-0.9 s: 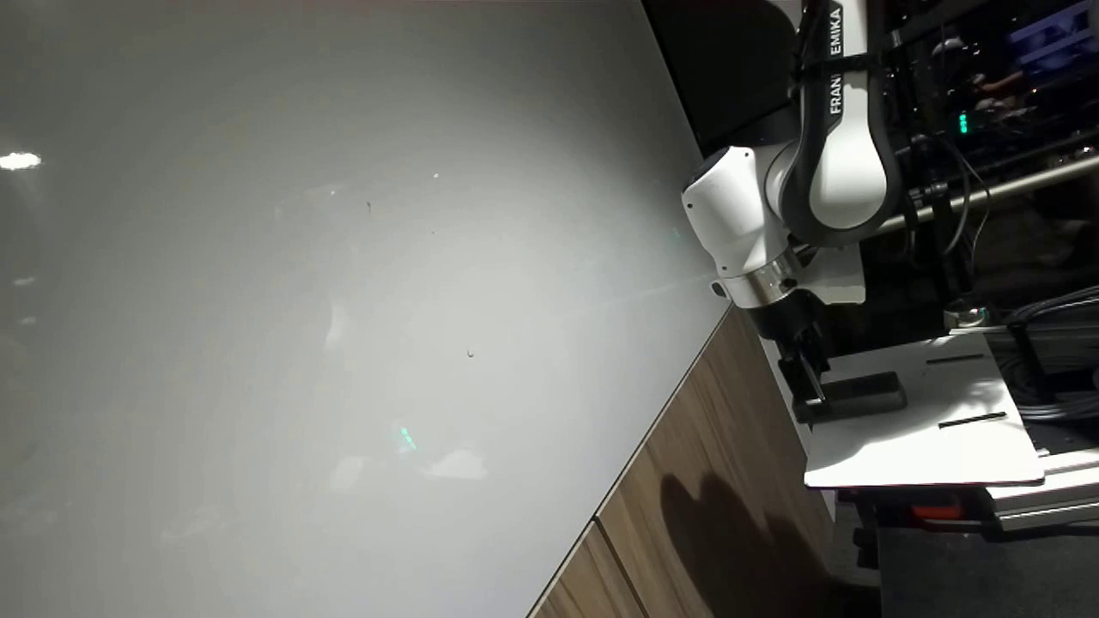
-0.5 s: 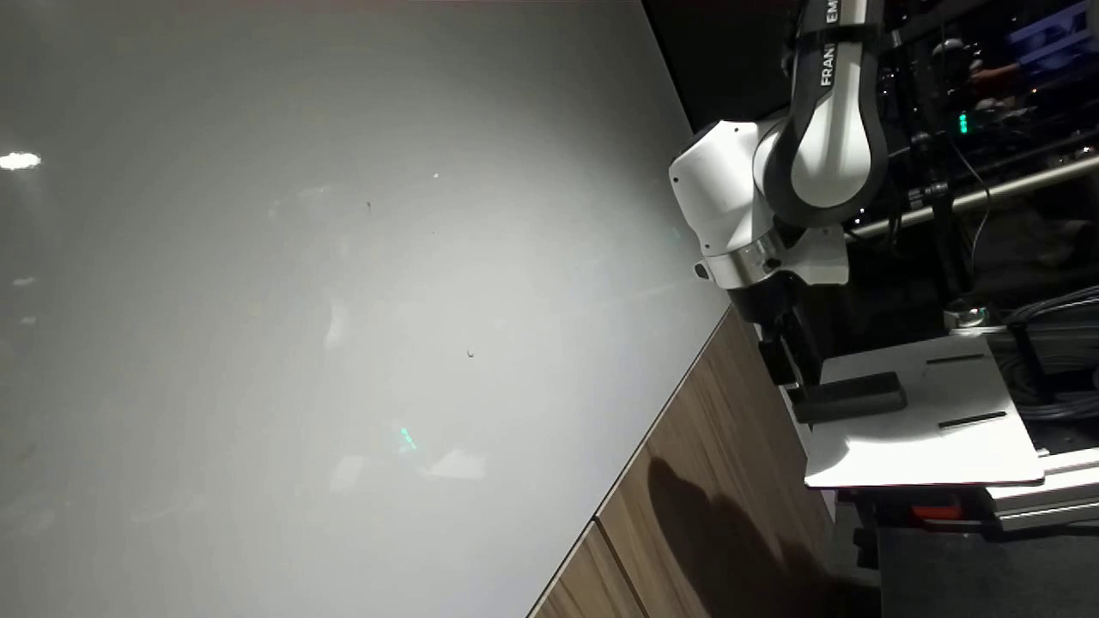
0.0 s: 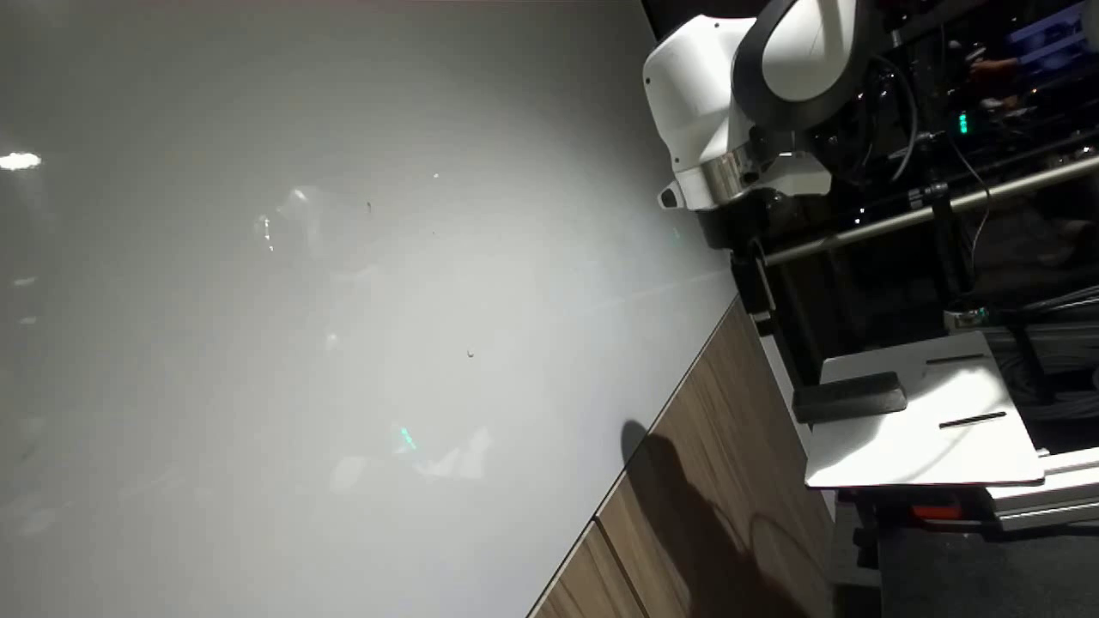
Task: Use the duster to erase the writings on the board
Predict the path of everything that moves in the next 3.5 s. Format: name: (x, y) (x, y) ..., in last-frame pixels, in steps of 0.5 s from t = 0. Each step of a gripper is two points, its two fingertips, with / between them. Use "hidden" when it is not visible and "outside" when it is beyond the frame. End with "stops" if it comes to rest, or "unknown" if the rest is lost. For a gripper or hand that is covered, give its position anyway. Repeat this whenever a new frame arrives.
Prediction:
gripper: (763, 301)/(769, 332) (735, 222)/(746, 241) (756, 176)/(774, 188) stops

